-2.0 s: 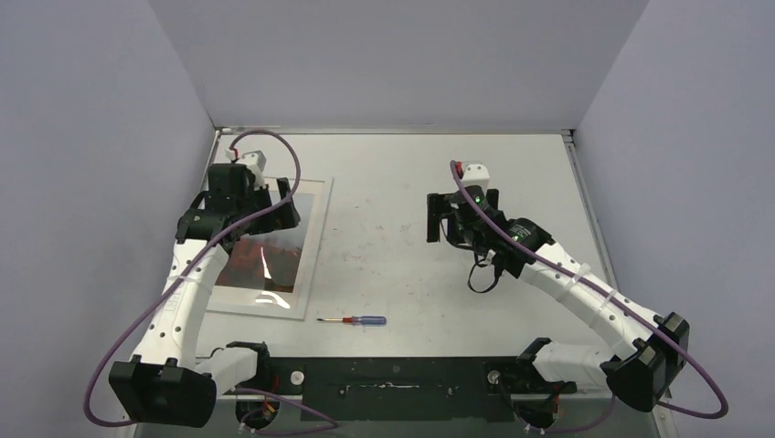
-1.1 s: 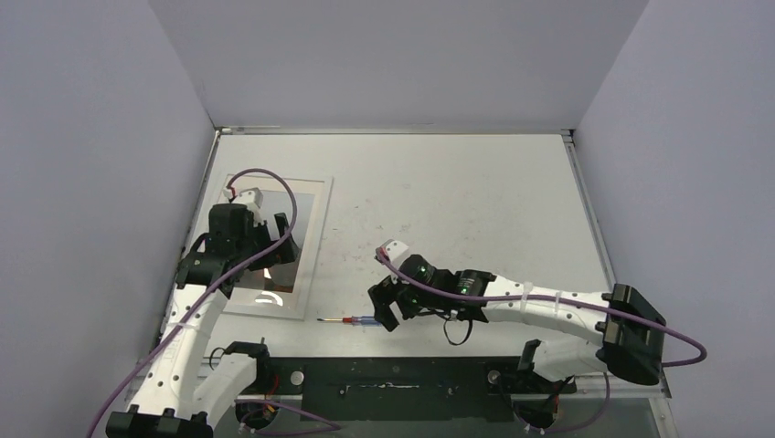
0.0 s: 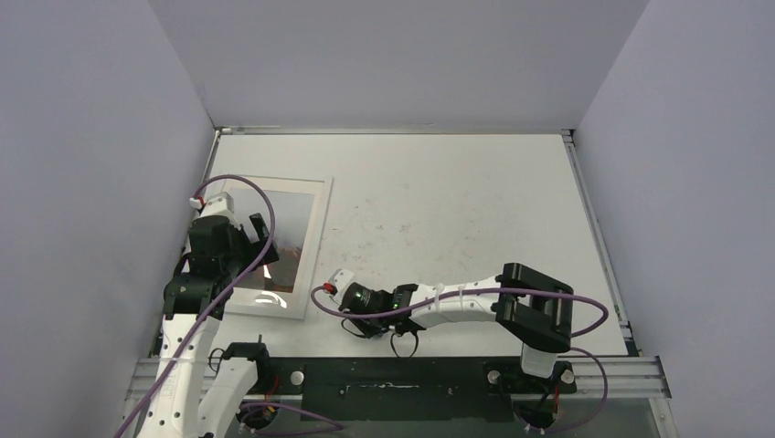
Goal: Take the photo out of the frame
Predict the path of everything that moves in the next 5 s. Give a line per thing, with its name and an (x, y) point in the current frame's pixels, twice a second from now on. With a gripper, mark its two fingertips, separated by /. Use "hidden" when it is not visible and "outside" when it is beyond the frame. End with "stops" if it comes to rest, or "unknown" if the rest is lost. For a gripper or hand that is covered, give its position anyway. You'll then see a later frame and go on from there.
blue and red screwdriver: hidden hidden (495, 270) (506, 273) (510, 275) (511, 276) (511, 276) hidden (511, 276) stops
robot's left gripper: (238, 256)/(273, 243) (239, 257)/(274, 244) (240, 257)/(275, 245) (241, 257)/(276, 245) (242, 258)/(277, 245) (242, 258)/(277, 245) (242, 258)/(277, 245) (227, 262)/(262, 246) (202, 270)/(236, 246) stops
robot's right gripper: (361, 323)/(364, 319) (412, 300)/(417, 297) (482, 275)/(487, 276) (504, 279)/(509, 281) (502, 280)/(516, 286) (488, 242)/(520, 258) (442, 240)/(469, 258) (344, 254)/(376, 256) (307, 267)/(335, 265) (301, 270)/(327, 266) (315, 268)/(324, 266)

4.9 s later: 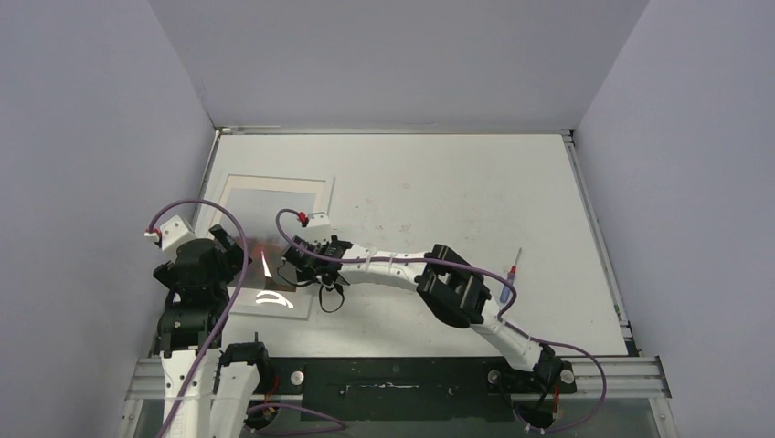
white picture frame with photo: (268, 243) (312, 249) (353, 259) (371, 264) stops
blue and red screwdriver: (511, 276) hidden (511, 276) (511, 276) (511, 276) (512, 275) (516, 271) (521, 268) (525, 264) stops
robot's left gripper: (199, 273)/(232, 248) (211, 270)/(245, 247) (235, 267)/(267, 249) (254, 268)/(286, 252) (265, 270)/(295, 255) (265, 270)/(295, 255) (265, 270)/(295, 255) (265, 270)/(295, 254) (262, 269)/(292, 254) (251, 265)/(282, 249) (221, 274)/(253, 252)
robot's right gripper: (307, 269)/(324, 266) (370, 266)/(377, 266) (433, 272)/(448, 271) (444, 263)/(469, 266) (495, 270)/(517, 282) (504, 283)/(516, 291) (518, 270)/(523, 274) (507, 264)/(529, 279) (507, 229)/(532, 254) (420, 256)/(444, 268) (329, 304)/(356, 298)

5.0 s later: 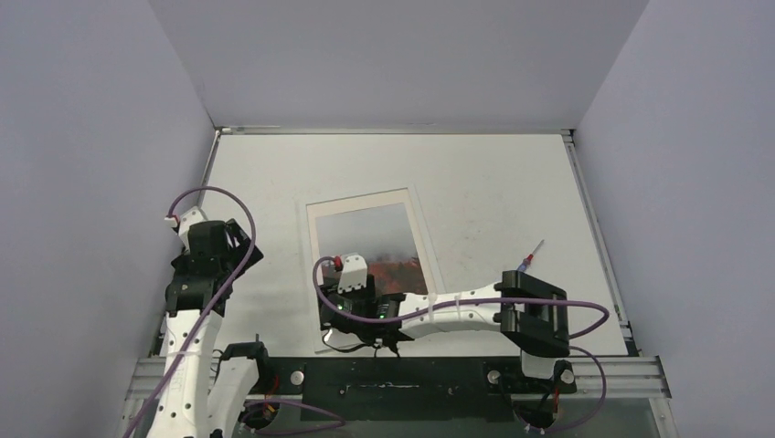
white picture frame with photo: (371, 264) (371, 264) (371, 264) (382, 257) (398, 249) (398, 263) stops
robot's left gripper: (217, 274)/(249, 251) (207, 279)/(238, 253) (207, 278)/(238, 252) (215, 276)/(246, 252) (228, 272)/(259, 250) (235, 271)/(266, 251) stops
robot's right gripper: (324, 308)/(350, 302) (304, 318)/(326, 310) (312, 321)/(326, 316) (337, 312)/(344, 310) (360, 313)/(366, 312) (353, 334)/(368, 329) (352, 325)/(365, 319) (357, 328)/(368, 323) stops

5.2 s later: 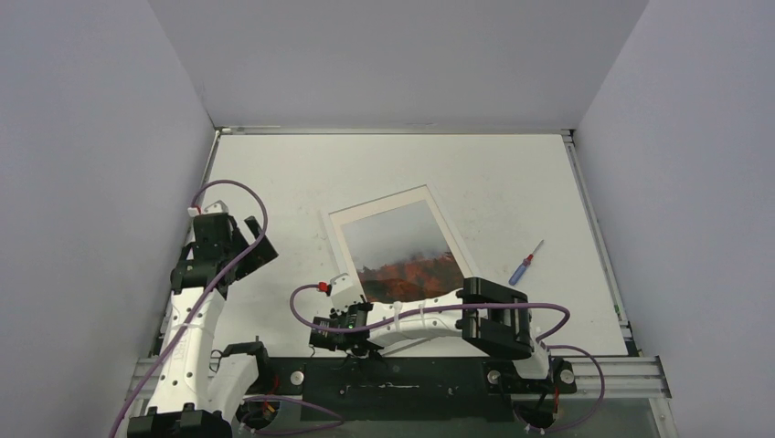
robot's left gripper: (241, 270)/(273, 251) (274, 262)/(299, 246) (312, 275)/(329, 260) (331, 281)/(346, 268) (341, 280)/(349, 272) (346, 273)/(350, 269) (343, 268)/(346, 264) (344, 265)/(345, 263) (340, 266)/(342, 264) (334, 268)/(336, 266) (330, 262)/(333, 260)
robot's right gripper: (359, 329)/(365, 326) (361, 327)/(368, 324) (357, 323)/(363, 321) (353, 325)/(359, 323) (348, 327)/(354, 325) (348, 325)/(354, 324) (340, 322)/(345, 322) (335, 322)/(337, 322) (341, 319)/(351, 317) (362, 320)/(391, 301) (372, 364)/(393, 331)

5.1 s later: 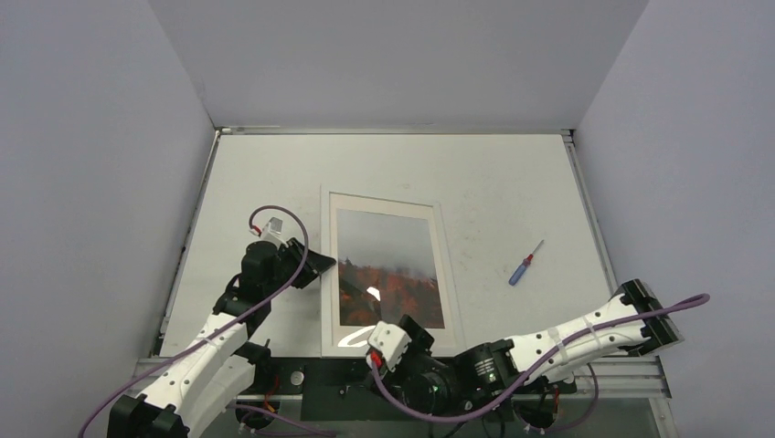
robot's right gripper: (370, 369)/(391, 335) (360, 384)/(373, 354) (364, 374)/(377, 348) (367, 352)/(376, 338) (372, 345)/(375, 340) (374, 344)/(377, 338) (374, 344)/(378, 339) (376, 346)/(379, 340) (373, 349)/(381, 338) (376, 344)/(380, 339) (378, 339)/(381, 334)

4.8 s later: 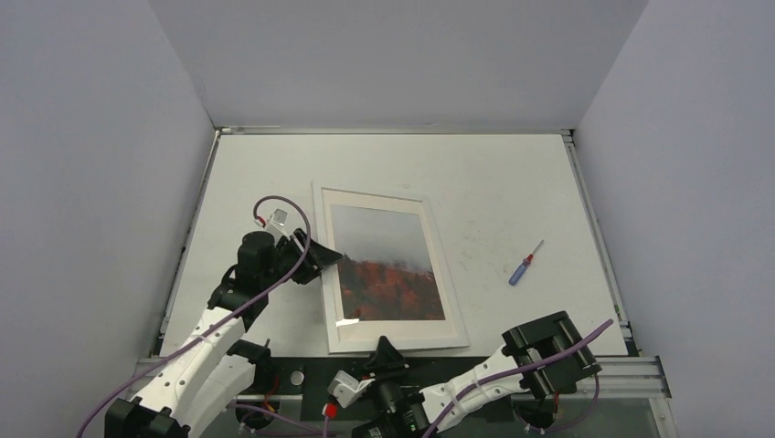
white picture frame with photo: (384, 266) (392, 254) (416, 225) (419, 228) (421, 231) (423, 233) (411, 236) (398, 239) (387, 241) (385, 244) (386, 248)
robot's left gripper: (334, 261)/(341, 255) (310, 248)/(329, 236) (299, 249)/(320, 235) (304, 253)/(325, 238) (309, 256)/(329, 242) (313, 264)/(333, 250) (307, 270)/(330, 256) (298, 279)/(322, 264) stops
robot's right gripper: (376, 342)/(380, 337) (389, 328)/(393, 323) (412, 303)/(420, 298) (424, 295)/(432, 290) (419, 302)/(426, 298) (422, 306)/(427, 304) (412, 298)/(417, 298) (405, 299)/(408, 300) (405, 305)/(407, 307) (404, 308)/(405, 310) (405, 314)/(409, 319)

